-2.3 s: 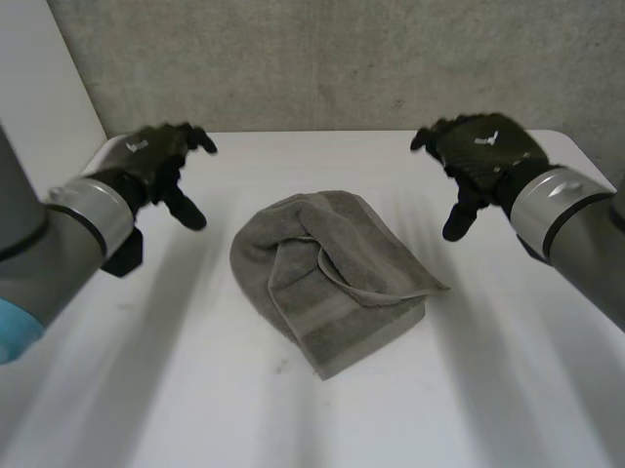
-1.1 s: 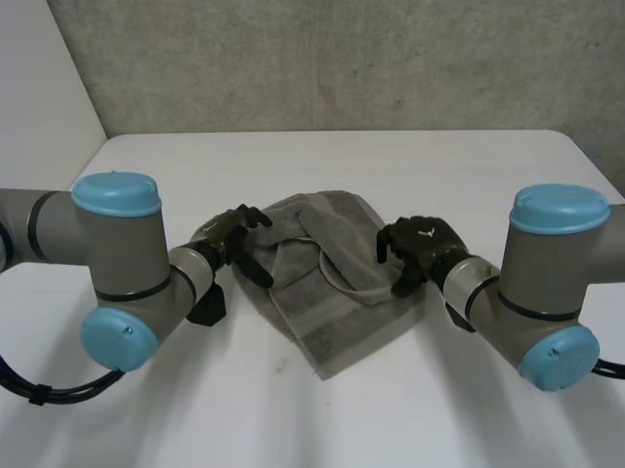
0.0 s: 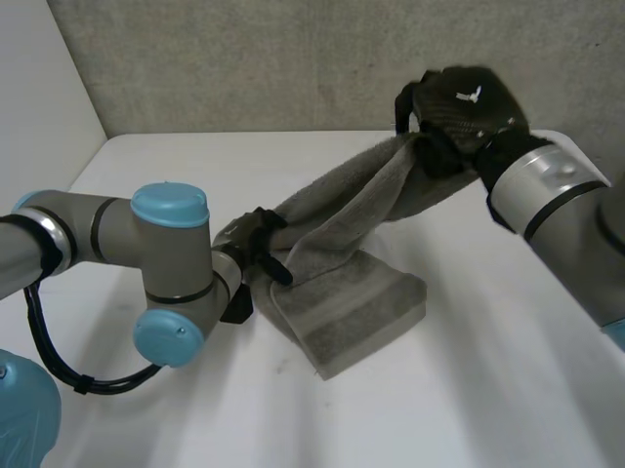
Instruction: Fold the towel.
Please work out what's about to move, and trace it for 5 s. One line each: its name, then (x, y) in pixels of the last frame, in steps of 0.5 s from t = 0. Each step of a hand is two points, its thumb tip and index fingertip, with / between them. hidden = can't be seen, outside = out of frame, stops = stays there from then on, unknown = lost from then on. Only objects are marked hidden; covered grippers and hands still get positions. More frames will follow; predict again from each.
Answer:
gray towel: (350, 254) (373, 251) (348, 148) (305, 33) (316, 139) (327, 246) (327, 249) (327, 249) (330, 210) (335, 191) (290, 70)
left robot hand: (288, 280)/(284, 225) (300, 292)/(303, 261) outside outside outside (212, 265)/(233, 204) (227, 281)/(258, 250) (230, 278)/(259, 255) (169, 164)/(192, 137) (140, 92)/(156, 64) outside
right robot hand: (421, 146)/(402, 135) (466, 130)/(444, 120) outside outside outside (491, 254)/(477, 245) (486, 262)/(473, 254) (488, 265)/(475, 256) (519, 153)/(501, 143) (524, 81)/(504, 70) outside

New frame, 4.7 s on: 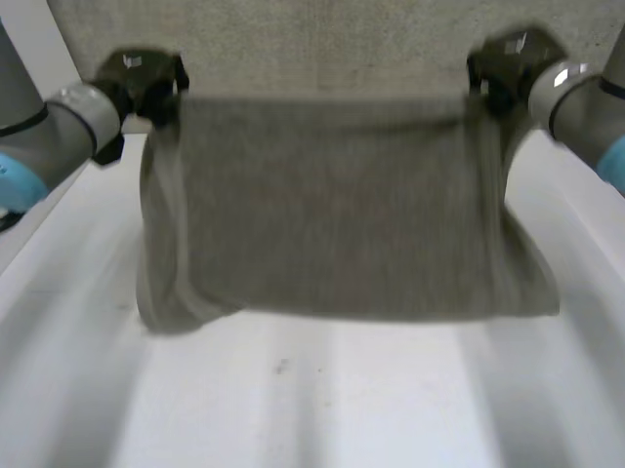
gray towel: (340, 209) (282, 61) (322, 218) (340, 261) (334, 253) (334, 254) (332, 254) (330, 254) (425, 265) (394, 265) (364, 265)
left robot hand: (170, 115)/(183, 92) outside (185, 257)/(198, 236) (151, 285)/(167, 261) (195, 219)/(213, 193) (205, 216)/(232, 171) (193, 236)/(217, 173) (181, 255)/(202, 175) (168, 263)/(189, 181) (175, 260)/(198, 177) (183, 258)/(206, 173)
right robot hand: (493, 103)/(476, 93) outside (469, 241)/(453, 230) (515, 248)/(495, 234) (478, 213)/(460, 188) (494, 204)/(476, 162) (507, 240)/(491, 210) (520, 276)/(505, 257) outside outside (452, 296)/(436, 274)

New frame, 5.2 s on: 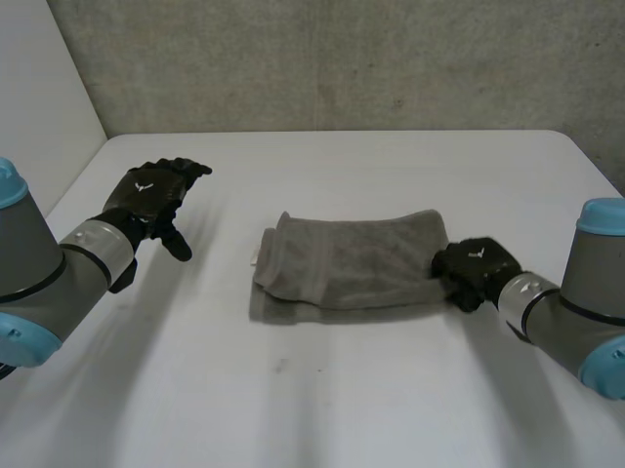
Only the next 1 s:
gray towel: (352, 265) (314, 270) (306, 271)
left robot hand: (186, 256)/(209, 172) (182, 246)/(204, 158) (251, 275)/(266, 198)
right robot hand: (452, 296)/(436, 274) (310, 284)/(282, 257) (343, 282)/(320, 218)

